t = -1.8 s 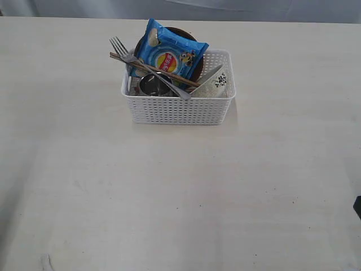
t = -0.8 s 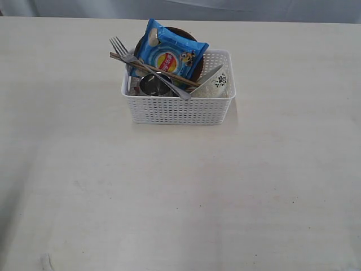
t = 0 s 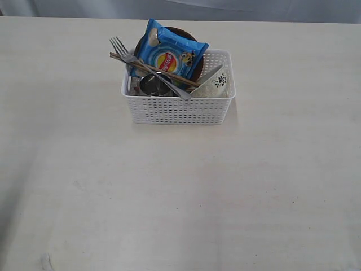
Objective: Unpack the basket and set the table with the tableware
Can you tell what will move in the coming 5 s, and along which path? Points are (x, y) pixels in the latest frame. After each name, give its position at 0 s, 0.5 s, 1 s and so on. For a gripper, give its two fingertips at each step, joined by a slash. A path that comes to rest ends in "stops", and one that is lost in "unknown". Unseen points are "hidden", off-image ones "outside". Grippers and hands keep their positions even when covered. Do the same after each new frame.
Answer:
silver fork: (150, 69) (150, 69) (150, 69) (150, 69) (150, 69) (150, 69) (150, 68) (151, 68) (154, 55) (157, 42) (149, 50)
robot's right gripper: outside (271, 62)/(292, 61) (166, 94)/(187, 85) (147, 82)/(166, 70) (151, 84)/(168, 72) (158, 84)/(166, 77) (155, 86)/(169, 75) (156, 88)/(168, 79) (165, 85)/(166, 84) (165, 67)/(165, 66) (161, 48)/(162, 47)

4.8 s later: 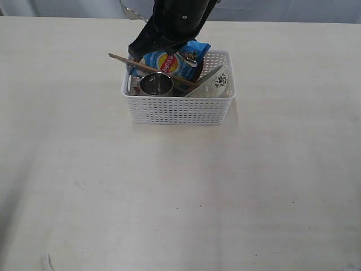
silver fork: (159, 34) (134, 74) (109, 115) (83, 155) (111, 157) (139, 159) (166, 161) (166, 161) (166, 161) (166, 161) (165, 166)
robot's right gripper: (168, 52)/(169, 51) (152, 64)/(153, 63) (126, 153)/(127, 152) (82, 174)/(83, 174) (118, 186)/(119, 186) (178, 170)/(179, 169) (182, 174)/(187, 166) (135, 178)/(150, 164) (151, 158)/(163, 146) (154, 161)/(165, 149) (161, 164)/(166, 158)

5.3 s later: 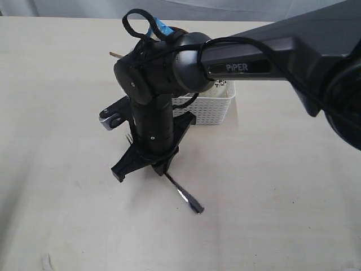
silver fork: (164, 172) (129, 185) (101, 182) stops
robot's right gripper: (160, 173)/(161, 172) (127, 184)/(130, 183) (99, 177)/(101, 177) (98, 173)/(101, 173) (99, 163)/(121, 159) (144, 56)/(166, 54) (151, 66)/(172, 65) (165, 95)/(185, 92) (155, 93)/(174, 92) (161, 86)/(181, 85) (161, 92)/(179, 91)

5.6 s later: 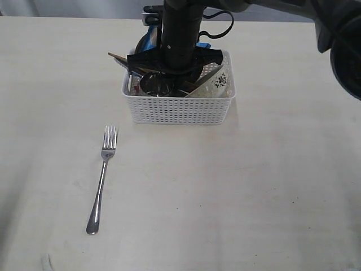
steel cup: (156, 89) (130, 62) (105, 34) (96, 41) (98, 72) (102, 89) stops
robot's right gripper: (168, 90)/(171, 89) (167, 72)/(170, 71) (150, 22)/(153, 22) (84, 43)/(87, 43) (109, 77)/(111, 76) (106, 80)/(118, 73) (95, 54)/(112, 46) (116, 32)/(130, 24) (154, 89)/(165, 79) (148, 92)/(161, 78) (152, 94)/(164, 80)

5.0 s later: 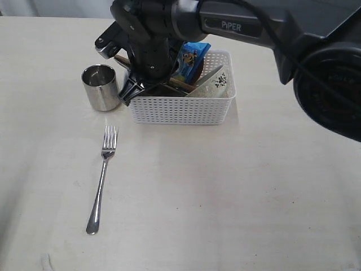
blue chip bag: (169, 56) (169, 56) (169, 56) (169, 56) (169, 56) (169, 56) (169, 56) (171, 55) (180, 28) (245, 8) (301, 45)
robot's right gripper: (152, 94)/(164, 80) (158, 80)/(158, 80) (149, 73)/(157, 64) (149, 87)/(165, 68) (156, 74)/(156, 74) (157, 46)/(174, 28) (175, 63)/(189, 39) (183, 49)/(185, 46) (194, 26)/(195, 26) outside (328, 43)/(328, 43)

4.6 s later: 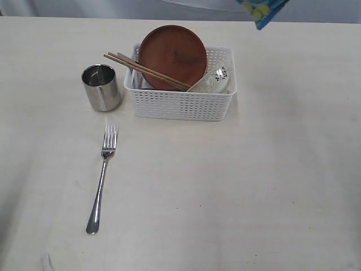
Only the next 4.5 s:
blue chip bag: (264, 6) (305, 62) (313, 105) (313, 110) stops
white plastic basket: (180, 84) (180, 84) (180, 84) (186, 88) (196, 96) (205, 102) (207, 104) (209, 105) stops
wooden chopsticks: (148, 72) (148, 72) (148, 72) (154, 79) (164, 90) (172, 100) (174, 101) (175, 103) stops
brown round plate: (173, 58) (173, 58) (173, 58) (176, 63) (180, 73) (185, 81) (187, 82) (189, 84) stops
white patterned bowl: (210, 82) (210, 82) (210, 82) (217, 86) (228, 91) (237, 95) (239, 96) (241, 97) stops
silver table knife: (156, 75) (156, 75) (156, 75) (161, 80) (169, 90) (175, 98) (177, 100) (179, 101) stops
brown wooden spoon: (168, 92) (168, 92) (168, 92) (174, 97) (184, 104) (192, 110) (194, 112) (196, 113) stops
robot's right gripper: outside (338, 68)/(338, 68) (315, 85)/(345, 81) (245, 43)/(267, 48) (230, 62)/(234, 62) (247, 74)/(249, 74) (240, 69)/(256, 66) (207, 49)/(227, 38) (147, 110)/(159, 88) (164, 117)/(174, 94)

